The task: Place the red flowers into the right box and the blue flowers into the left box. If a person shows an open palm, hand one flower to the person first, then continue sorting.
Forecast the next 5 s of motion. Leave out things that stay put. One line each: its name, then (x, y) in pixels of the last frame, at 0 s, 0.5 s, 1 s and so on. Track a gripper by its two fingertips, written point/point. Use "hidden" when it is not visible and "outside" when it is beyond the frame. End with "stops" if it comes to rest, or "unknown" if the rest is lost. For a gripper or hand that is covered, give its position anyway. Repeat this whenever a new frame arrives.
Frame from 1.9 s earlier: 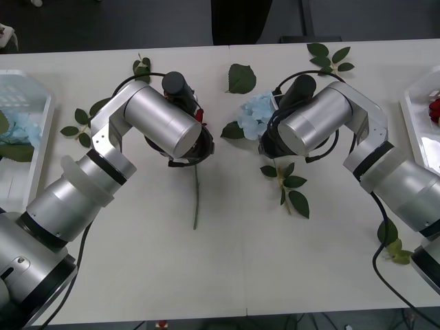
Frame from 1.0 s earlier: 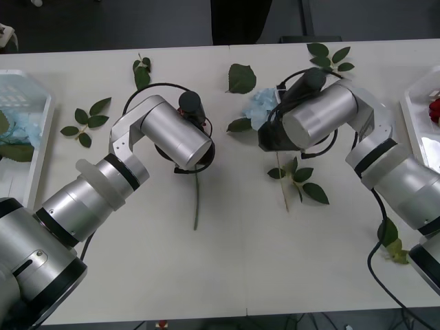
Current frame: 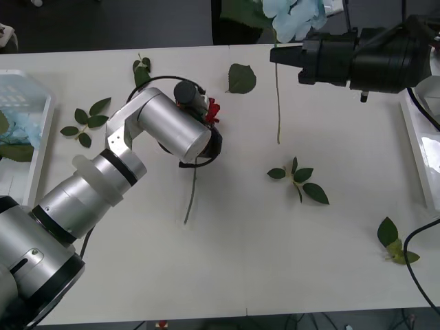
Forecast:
red rose: (198, 151) (217, 88) (239, 69) (262, 60) (272, 56) (273, 55) (273, 55) (273, 55) (273, 55) (270, 54) (277, 54)
blue hydrangea: (279, 49) (281, 52) (294, 85) (309, 126) (314, 143) stops
robot's left gripper: (205, 145)/(205, 145) (233, 75)/(233, 75) (224, 60)/(223, 60) (278, 37)/(278, 37) (286, 40)/(286, 40) (287, 39)/(286, 39) (287, 39)/(286, 40) (287, 40)/(286, 40) (287, 40)/(286, 40) (293, 39)/(281, 41) (311, 37)/(267, 42)
robot's right gripper: (271, 53)/(271, 53) (271, 55)/(271, 55) (290, 92)/(290, 92) (318, 138)/(318, 138) (318, 147)/(329, 146) (332, 128)/(343, 120) (335, 104)/(333, 91) (301, 123)/(301, 104) (296, 124)/(296, 122) stops

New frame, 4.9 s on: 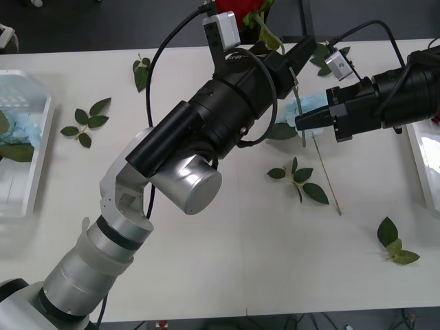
red rose: (268, 54) (314, 56) (417, 77) hidden hidden hidden hidden hidden hidden hidden hidden
robot's left gripper: (310, 37)/(267, 42) (311, 37)/(267, 42) (291, 81)/(247, 82) (238, 108)/(200, 80) (186, 164)/(171, 119) (175, 179)/(170, 143) stops
robot's right gripper: (295, 123)/(295, 122) (332, 114)/(332, 114) outside outside outside (435, 155)/outside (375, 131)/(399, 129) (347, 143)/(378, 136) (315, 153)/(348, 149) (302, 153)/(334, 147) (310, 151)/(320, 149)

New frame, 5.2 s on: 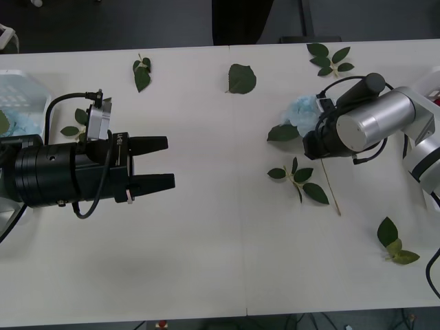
blue hydrangea: (313, 146) (302, 100) (271, 62) (243, 38) (237, 34) (236, 32) (235, 30) (214, 23) (179, 14) (68, 46) hidden
robot's left gripper: (173, 178)/(167, 144) (173, 176)/(167, 143) (173, 172)/(167, 139) (217, 135)/(199, 103) (254, 126)/(234, 101) (257, 124)/(243, 108) (251, 114)/(250, 114) (250, 111)/(250, 111) (207, 99)/(207, 99) (79, 120)/(79, 120) outside
robot's right gripper: (315, 150)/(316, 150) (302, 108)/(302, 108) (257, 65)/(257, 65) (232, 42)/(232, 41) (224, 38)/(224, 38) (224, 38)/(224, 37) (224, 34)/(224, 34) (219, 29)/(230, 26) (251, 66)/(264, 46) (326, 115)/(323, 74) (357, 142)/(353, 102)

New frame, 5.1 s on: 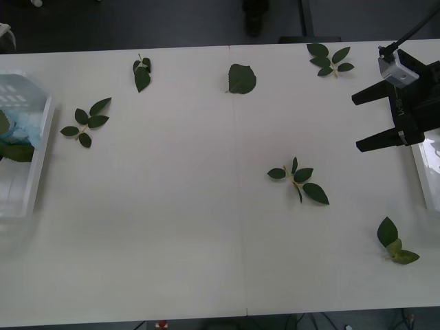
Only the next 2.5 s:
robot's left gripper: outside outside outside (42, 152)/(15, 143) (103, 141)/(81, 123) (153, 174)/(141, 142)

